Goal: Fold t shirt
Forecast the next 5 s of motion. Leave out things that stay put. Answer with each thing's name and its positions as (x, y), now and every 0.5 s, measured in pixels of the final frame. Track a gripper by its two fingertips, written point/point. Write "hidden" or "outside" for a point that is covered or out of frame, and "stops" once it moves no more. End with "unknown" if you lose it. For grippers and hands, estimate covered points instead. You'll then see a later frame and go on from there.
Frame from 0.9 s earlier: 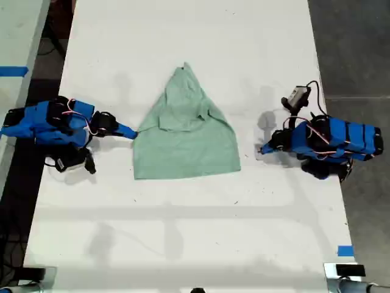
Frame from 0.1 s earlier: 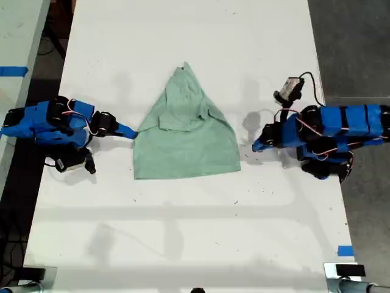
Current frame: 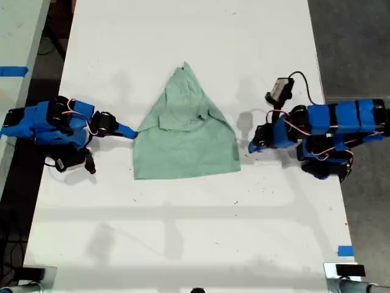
robot's right gripper: (253, 148)/(253, 148) (245, 149)/(233, 148) (244, 146)/(243, 145) (211, 151)/(211, 151) (197, 154)/(197, 154) (211, 148)/(210, 148) (257, 152)/(257, 152) (260, 156)/(260, 156) (258, 153)/(258, 153) stops

